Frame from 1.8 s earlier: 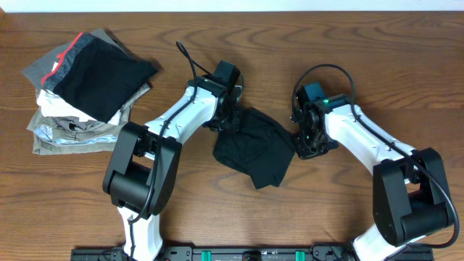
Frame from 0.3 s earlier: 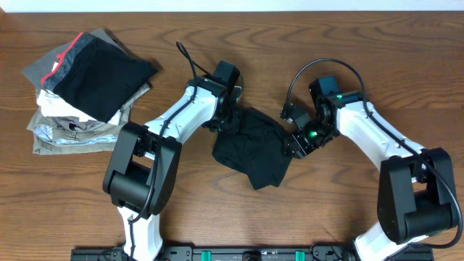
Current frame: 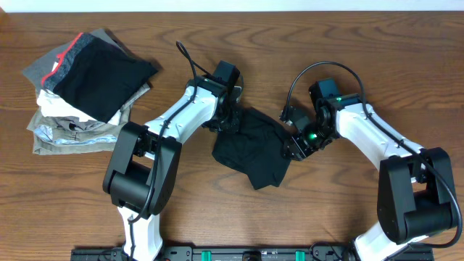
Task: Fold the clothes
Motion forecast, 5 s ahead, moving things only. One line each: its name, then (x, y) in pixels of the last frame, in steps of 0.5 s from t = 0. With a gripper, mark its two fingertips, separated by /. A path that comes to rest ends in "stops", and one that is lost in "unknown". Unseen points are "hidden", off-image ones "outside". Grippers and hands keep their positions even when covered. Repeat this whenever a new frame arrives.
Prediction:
small black garment: (254, 146) (253, 146) (260, 144) (260, 146) (259, 147) (257, 148) (256, 152) (259, 152) (265, 148) stops
robot's left gripper: (228, 129)/(237, 130) (228, 129)/(237, 131) (228, 130)/(237, 131) (228, 131)/(237, 132) (226, 135)/(235, 137) (225, 138)/(234, 139) (219, 150)/(228, 151) (218, 156)/(226, 157) (223, 158)/(230, 159) (243, 116)/(253, 119) (262, 129)/(270, 134)
robot's right gripper: (282, 156)/(291, 150) (279, 157)/(279, 157) (291, 127)/(291, 127) (302, 145)/(306, 143) (305, 143)/(309, 142) (262, 149)/(264, 148) (272, 173)/(276, 172) (278, 168)/(286, 166) (293, 143)/(307, 138) (291, 136)/(303, 131) (287, 149)/(298, 146)

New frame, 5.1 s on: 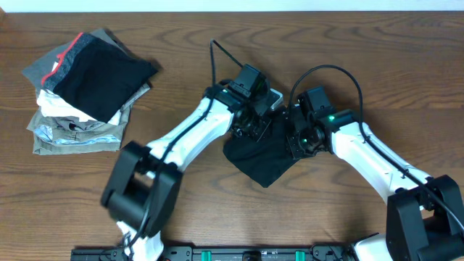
small black garment: (266, 145) (265, 145) (263, 145) (263, 144) (263, 144) (263, 146) (264, 148) (264, 150) (265, 151) (266, 153) (255, 145)
robot's left gripper: (263, 130)/(270, 135) (259, 131)/(267, 136) (253, 132)/(261, 136) (247, 128)/(256, 133) (244, 131)/(255, 135) (239, 139)/(250, 142) (241, 148)/(250, 149) (229, 127)/(249, 132) (222, 116)/(245, 121) (244, 137)/(262, 139) (255, 141)/(256, 141)
robot's right gripper: (286, 149)/(297, 146) (288, 159)/(298, 156) (297, 155)/(307, 154) (298, 155)/(309, 153) (298, 155)/(310, 153) (307, 145)/(324, 143) (307, 136)/(327, 132) (307, 131)/(329, 127) (301, 138)/(323, 133) stops

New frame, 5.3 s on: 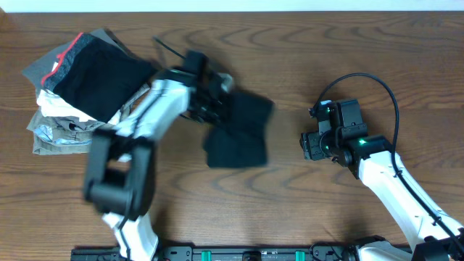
small black garment: (239, 130) (155, 76) (113, 61) (98, 70) (100, 75) (99, 76) (98, 77) (96, 78) stops
robot's left gripper: (223, 114)/(224, 115) (140, 65)/(142, 65) (91, 56)/(92, 55) (47, 76)/(70, 67) (51, 80)/(79, 64) (72, 50)/(74, 49) (79, 80)/(84, 76) (60, 64)/(83, 50) (127, 60)/(161, 58) (147, 96)/(184, 100) (138, 108)/(179, 111)
robot's right gripper: (301, 142)/(323, 137) (301, 143)/(324, 138) (301, 143)/(324, 138) (302, 144)/(324, 139) (301, 145)/(325, 140) (301, 145)/(325, 140) (302, 149)/(326, 145) (298, 149)/(330, 142) (302, 116)/(336, 112) (328, 110)/(364, 111) (342, 142)/(382, 145)

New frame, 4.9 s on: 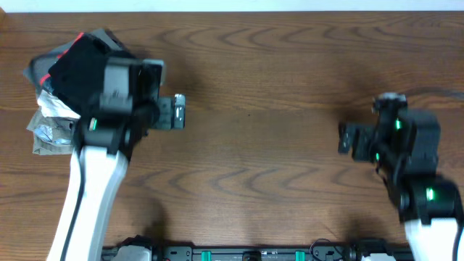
robot's left gripper: (143, 102)/(182, 106) (135, 120)/(176, 122) (136, 120)/(177, 122) (137, 120)/(177, 122) (138, 120)/(178, 122) (138, 120)/(178, 122) (138, 120)/(178, 122) (138, 120)/(178, 122) (137, 124)/(177, 126) (123, 158)/(163, 157) (126, 144)/(164, 144)
robot's right gripper: (341, 128)/(382, 130) (339, 165)/(378, 169) (338, 173)/(377, 176) (343, 183)/(383, 186) (341, 164)/(380, 166) (337, 146)/(377, 144) stops

